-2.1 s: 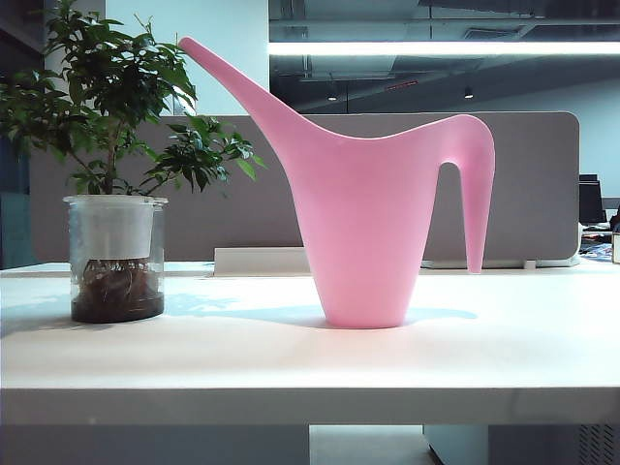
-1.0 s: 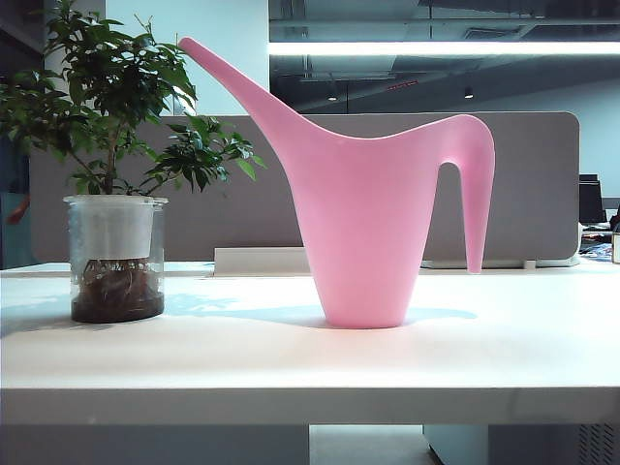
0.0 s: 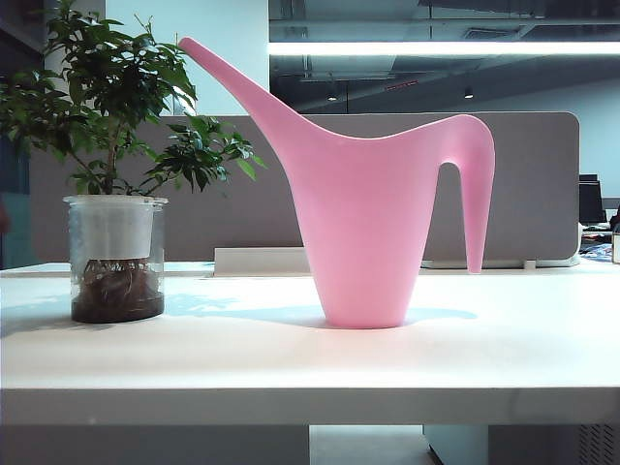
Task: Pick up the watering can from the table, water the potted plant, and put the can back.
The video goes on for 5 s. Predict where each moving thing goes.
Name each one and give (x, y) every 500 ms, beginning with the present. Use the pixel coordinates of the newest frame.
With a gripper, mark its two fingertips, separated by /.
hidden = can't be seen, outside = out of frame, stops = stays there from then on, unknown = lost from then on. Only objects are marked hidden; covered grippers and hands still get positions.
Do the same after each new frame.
pink watering can: (360, 194) (360, 194) (360, 194) (360, 194) (360, 194) (360, 194) (361, 191) (375, 153) (374, 80) (367, 100) (357, 99)
robot's right gripper: outside outside outside outside (546, 132)/(575, 131) (476, 209)/(526, 208) (443, 199)/(477, 199) (454, 147)/(469, 146) (442, 33)/(456, 27) (418, 35)/(430, 27) (401, 31)/(411, 20)

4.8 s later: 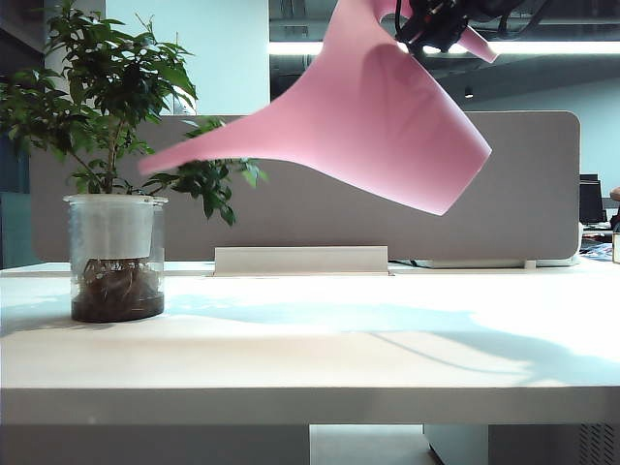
pink watering can: (358, 112) (355, 77) (352, 70) (350, 63) (350, 73) (343, 81) (335, 129) (368, 154) (363, 181) (354, 192) (354, 192)
robot's right gripper: (402, 35)/(412, 25) outside outside outside outside outside (388, 54)/(399, 45) (436, 97)/(451, 92) (443, 169)/(459, 168) (439, 201)/(454, 202) (454, 230)/(474, 230)

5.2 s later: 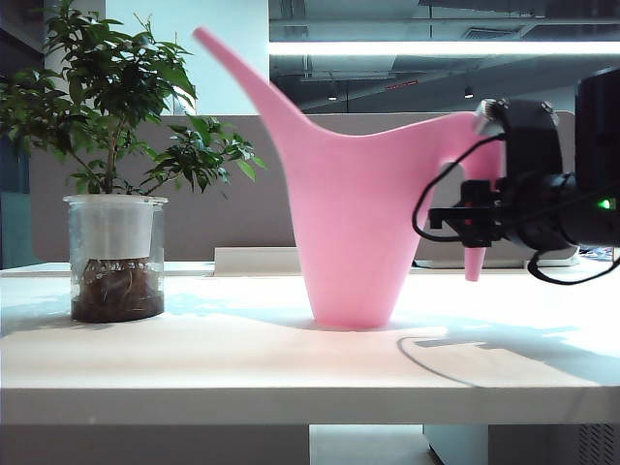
pink watering can: (356, 192) (369, 194) (376, 195) stops
robot's right gripper: (451, 223)/(467, 223) (449, 201)/(472, 198) (443, 208)/(484, 203) (498, 217)/(528, 213) (558, 215)/(559, 215) (561, 222)/(562, 222) (561, 225)/(562, 225) (561, 225)/(562, 225) (561, 226)/(562, 225) (561, 226)/(562, 226) (563, 208)/(564, 208)

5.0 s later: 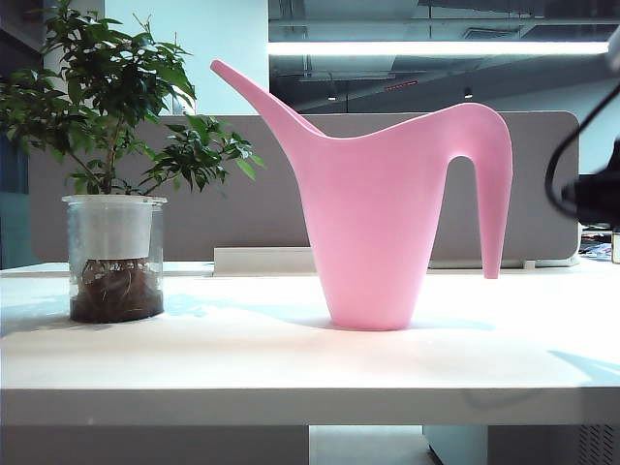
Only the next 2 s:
robot's right gripper: (564, 201)/(565, 201) outside outside outside outside

